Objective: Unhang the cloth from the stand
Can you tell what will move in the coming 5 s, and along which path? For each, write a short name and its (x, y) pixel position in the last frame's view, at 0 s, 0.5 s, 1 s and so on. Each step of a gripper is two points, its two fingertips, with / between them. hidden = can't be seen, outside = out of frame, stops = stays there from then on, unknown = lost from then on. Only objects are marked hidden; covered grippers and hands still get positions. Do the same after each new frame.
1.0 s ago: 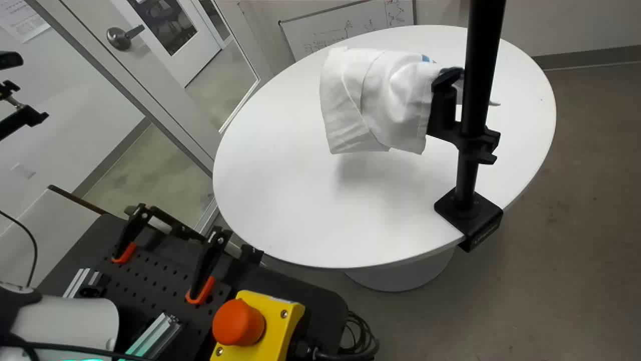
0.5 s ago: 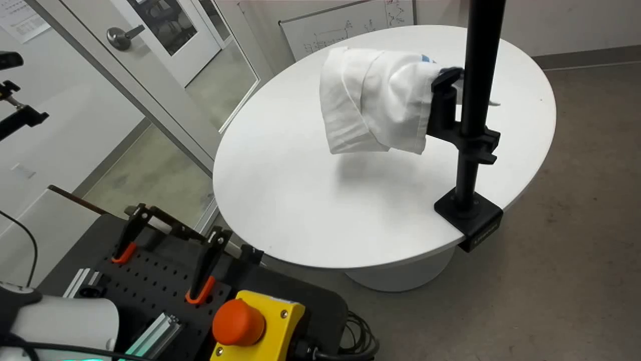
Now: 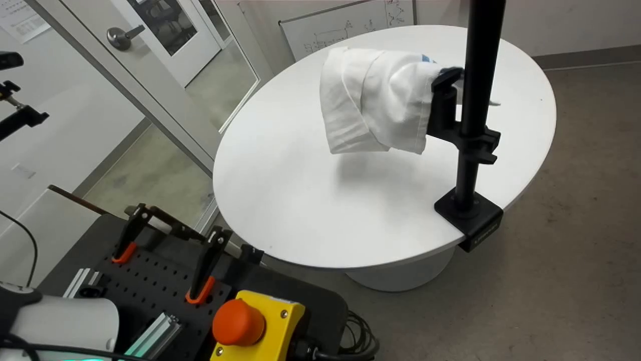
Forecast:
gripper: outside outside outside outside (379, 10)/(332, 12) (373, 21)/(330, 20) (370, 35)/(329, 32) (370, 49)/(331, 45) (372, 63)/(336, 57) (370, 68)/(349, 64) (365, 66)/(359, 65)

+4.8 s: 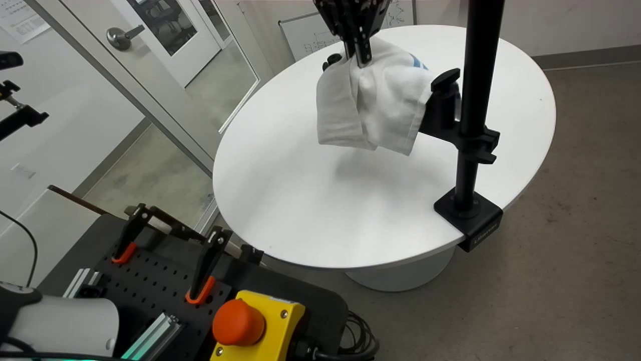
white cloth with blue stripes: (374, 97) (364, 88) (317, 42) (273, 62) (228, 83) (249, 107) (280, 126) (302, 143) (303, 152) (310, 159) (316, 161)
gripper: (366, 67)/(358, 65) (360, 58)/(354, 57) outside outside (198, 43)/(191, 42) (234, 79)/(228, 79) (263, 103)/(257, 103) (282, 118)/(277, 119) (284, 127)/(279, 128) (290, 135)/(273, 138) (296, 123)/(263, 130)

